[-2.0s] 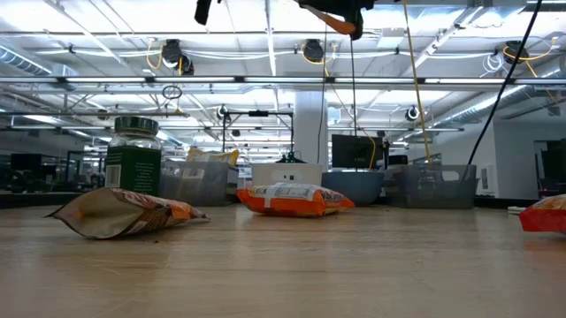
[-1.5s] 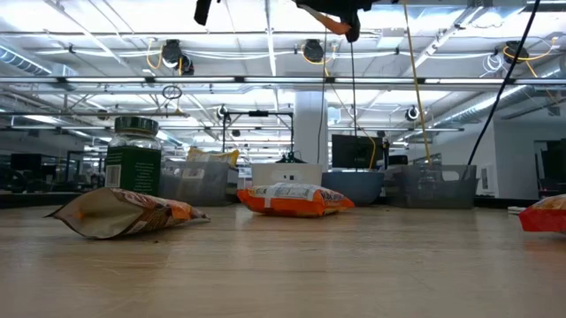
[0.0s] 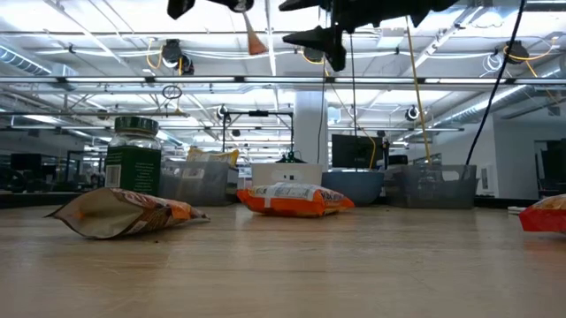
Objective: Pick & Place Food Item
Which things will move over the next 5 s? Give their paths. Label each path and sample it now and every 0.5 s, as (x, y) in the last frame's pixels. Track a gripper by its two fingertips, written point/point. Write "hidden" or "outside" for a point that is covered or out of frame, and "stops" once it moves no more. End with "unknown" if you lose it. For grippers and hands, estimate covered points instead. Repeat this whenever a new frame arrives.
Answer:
metal spoon with orange handle: (249, 26) (237, 31) (256, 34) (260, 34) (264, 34) (265, 28) (277, 11) stops
robot's left gripper: (237, 5)/(238, 4) (242, 16)/(242, 16) (258, 20)/(258, 20) (257, 23)/(258, 22) (257, 26)/(258, 24) (252, 23)/outside (243, 37)/(250, 7) (269, 21)/outside (272, 35)/(282, 7) (277, 40)/(286, 14) (281, 30)/(283, 25)
robot's right gripper: (280, 7)/(284, 36) (261, 6)/(264, 34) (262, 6)/(264, 34) (263, 16)/(264, 29) (264, 25)/(264, 25) (264, 22)/(264, 22) (284, 6)/(284, 6) (291, 6)/(291, 6) stops

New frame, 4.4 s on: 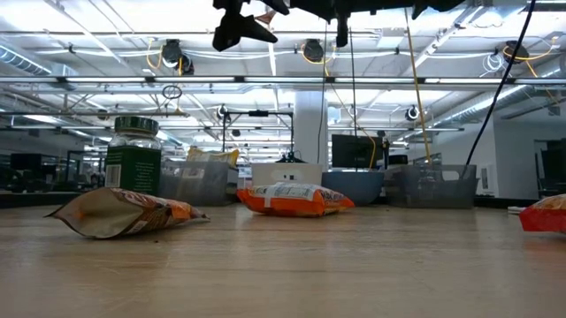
metal spoon with orange handle: (274, 9) (275, 11) (276, 12) (275, 17) (272, 26) (269, 34) (271, 52) (279, 84) (284, 107) (287, 128) (289, 147)
robot's left gripper: (276, 40)/(287, 13) (280, 32)/(283, 24) (281, 26)/(282, 24) (281, 25)/(281, 24) (282, 28)/(282, 28) (278, 40)/(278, 39) (266, 65)/(266, 64) (276, 102)/(276, 102) (279, 134)/(279, 133) (285, 144)/(285, 143) (281, 160)/(281, 160)
robot's right gripper: (293, 1)/(293, 1) (293, 5)/(293, 5) (293, 4)/(293, 4) (292, 0)/(293, 6) outside/(299, 10) outside/(336, 16) (351, 35)/(355, 62) (355, 62)/(362, 88) (356, 65)/(363, 91) stops

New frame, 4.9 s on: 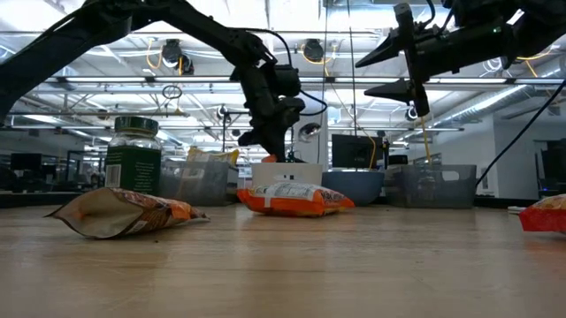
metal spoon with orange handle: (290, 145) (286, 157) (279, 165) (278, 166) (280, 169) (276, 183) hidden hidden hidden hidden hidden
white plastic basket: (287, 184) (287, 184) (286, 184) (284, 184) (282, 184) (273, 184) stops
robot's left gripper: (282, 159)/(282, 159) (275, 170)/(276, 170) (269, 177)/(270, 177) (269, 177)/(269, 176) (265, 181)/(266, 181) (257, 189)/(258, 189) (261, 187)/(268, 183) (275, 133)/(284, 124) (252, 26)/(257, 14) outside (241, 17)/outside
robot's right gripper: (356, 68)/(364, 93) (356, 69)/(365, 94) (357, 73)/(367, 98) (359, 78)/(369, 102) (359, 79)/(370, 102) (359, 78)/(370, 102) (359, 78)/(370, 102) (359, 80)/(370, 103) (359, 81)/(370, 104) (360, 88)/(372, 112) (366, 88)/(375, 117)

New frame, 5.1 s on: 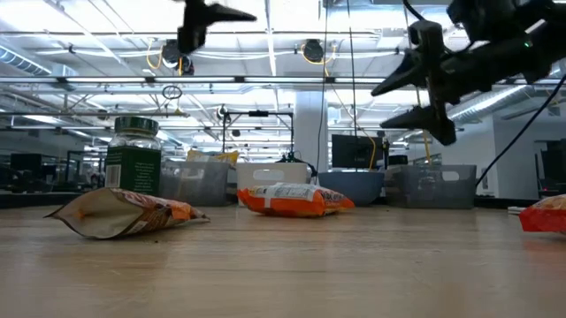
robot's left gripper: (257, 16)/outside (291, 19)/outside (272, 16)/outside (167, 34)/(161, 8) (108, 34)/(98, 6) (90, 55)/(75, 28) (83, 71)/(79, 51) (83, 120)/(97, 102) (81, 136)/(96, 120) (94, 138)/(110, 112) (64, 144)/(65, 96)
robot's right gripper: (371, 96)/(380, 125) (389, 76)/(390, 110) (373, 2)/(371, 35) (283, 1)/(291, 36) (228, 12)/(241, 51) (222, 16)/(237, 54) (221, 10)/(234, 51) outside/(229, 37) outside/(229, 29) outside/(229, 30) outside/(229, 40)

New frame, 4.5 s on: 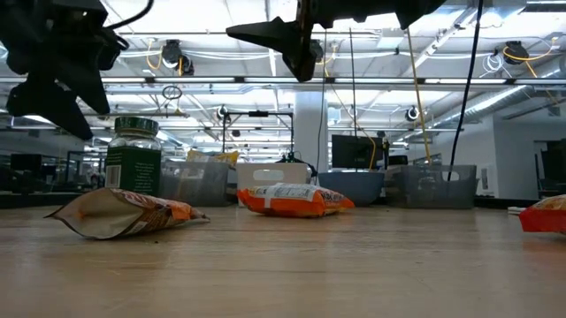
jar with green label and lid: (134, 168) (134, 168) (134, 168) (134, 168) (134, 168) (134, 168) (136, 168) (138, 169) (141, 151) (144, 134) (172, 89)
robot's left gripper: (94, 138)/(110, 112) (64, 144)/(65, 96) (79, 143)/(88, 107) (91, 158)/(105, 117) (101, 193)/(125, 167) (126, 201)/(156, 179) (133, 203)/(165, 182) (140, 204)/(169, 184) (145, 201)/(161, 190) (154, 169)/(164, 146) (184, 58)/(185, 20)
robot's right gripper: outside/(229, 30) outside/(229, 40) (222, 7)/(231, 52) (222, 14)/(233, 56) (223, 19)/(235, 61) (225, 27)/(237, 68) (225, 28)/(237, 68) (225, 28)/(237, 68) (226, 31)/(238, 71) (226, 31)/(238, 71) outside/(221, 10)

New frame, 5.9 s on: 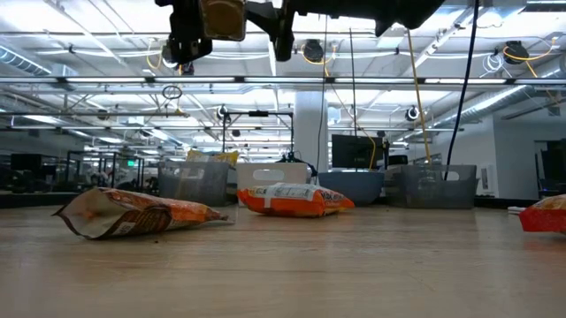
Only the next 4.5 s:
jar with green label and lid: (223, 9) (224, 8) (223, 10) (221, 11) (233, 17) (262, 29) (290, 41) (329, 58) (382, 81) (403, 94)
robot's left gripper: (241, 28)/outside (242, 28)/outside (239, 32)/outside (238, 33)/outside (243, 37)/outside (226, 37)/outside (217, 13)/outside (188, 33)/(192, 1) (190, 35)/(193, 6) (190, 32)/(190, 1)
robot's right gripper: outside/(221, 1) outside/(221, 3) outside outside outside/(221, 1) outside/(244, 13) (274, 12)/(279, 35) (331, 33)/(340, 44) (375, 60)/(388, 65) (405, 86)/(421, 89)

